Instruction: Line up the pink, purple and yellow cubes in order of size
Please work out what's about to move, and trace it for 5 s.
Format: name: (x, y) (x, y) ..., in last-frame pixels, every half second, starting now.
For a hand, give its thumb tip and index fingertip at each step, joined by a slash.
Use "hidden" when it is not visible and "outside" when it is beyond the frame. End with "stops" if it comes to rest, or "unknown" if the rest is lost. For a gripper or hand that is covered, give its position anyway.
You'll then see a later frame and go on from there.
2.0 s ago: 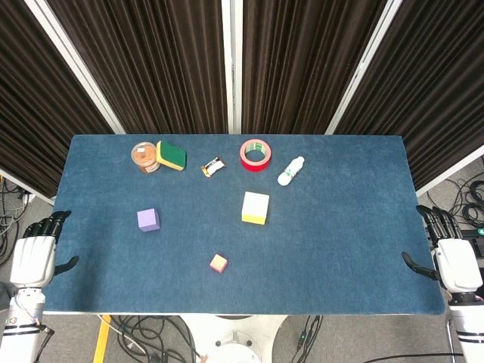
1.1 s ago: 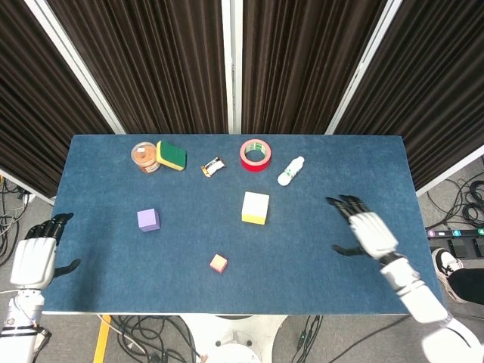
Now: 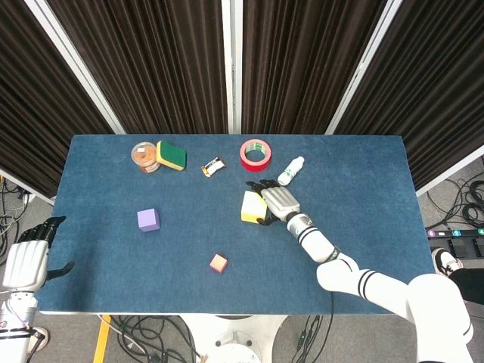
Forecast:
yellow cube: (254, 207) (235, 200) (226, 207) stops
purple cube: (148, 220) (148, 220) (148, 220) (148, 220) (148, 220) (148, 220) (148, 220) (161, 214) (184, 209) (197, 207) (203, 208)
left robot hand: (73, 263)/(66, 217) (74, 262)/(66, 217) (81, 254)/(75, 209) (115, 239)/(114, 193) (144, 234)/(148, 193) (145, 233)/(147, 197) (148, 234)/(149, 206) (158, 225)/(160, 200) (181, 218)/(183, 194) (196, 215)/(198, 193) (202, 217)/(204, 195)
right robot hand: (257, 219)/(247, 183) (237, 211)/(225, 183) (231, 218)/(215, 186) (271, 212)/(258, 171) (351, 208)/(351, 161) (362, 212)/(364, 165) (366, 213)/(370, 166) (372, 214)/(378, 167) (379, 215)/(386, 168) (385, 216)/(392, 169) (387, 217)/(395, 170)

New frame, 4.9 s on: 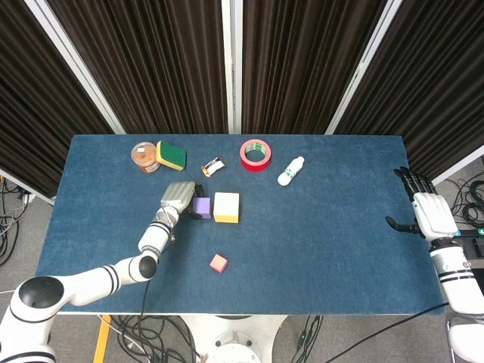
pink cube: (219, 263) (219, 263) (219, 263) (219, 263) (219, 263) (219, 263) (219, 263) (219, 263) (208, 256) (181, 227) (185, 212)
left robot hand: (200, 217)/(203, 194) (206, 218)/(208, 195) (209, 219)/(211, 197) (210, 220)/(217, 187) (182, 219)/(192, 177) (197, 261)/(214, 237) (213, 272)/(231, 254) (214, 272)/(227, 256) (203, 265)/(214, 248) (180, 235)/(183, 216) (184, 219)/(185, 202)

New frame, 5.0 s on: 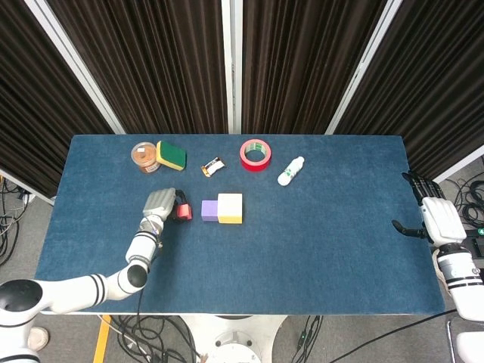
pink cube: (185, 212) (190, 210) (192, 212) (193, 212) (194, 213) (194, 213) (194, 213) (194, 213) (196, 213) stops
left robot hand: (184, 219)/(185, 202) (188, 217)/(191, 200) (192, 219)/(194, 202) (193, 219)/(196, 202) (192, 220)/(198, 200) (188, 220)/(199, 189) (181, 216)/(191, 184) (181, 215)/(188, 179) (189, 216)/(195, 178) (191, 216)/(198, 178) (185, 215)/(193, 177)
right robot hand: (392, 221)/(402, 173) (396, 221)/(406, 174) (397, 222)/(408, 175) (399, 222)/(410, 175) (399, 221)/(411, 175) (399, 221)/(411, 174) (399, 220)/(412, 173) stops

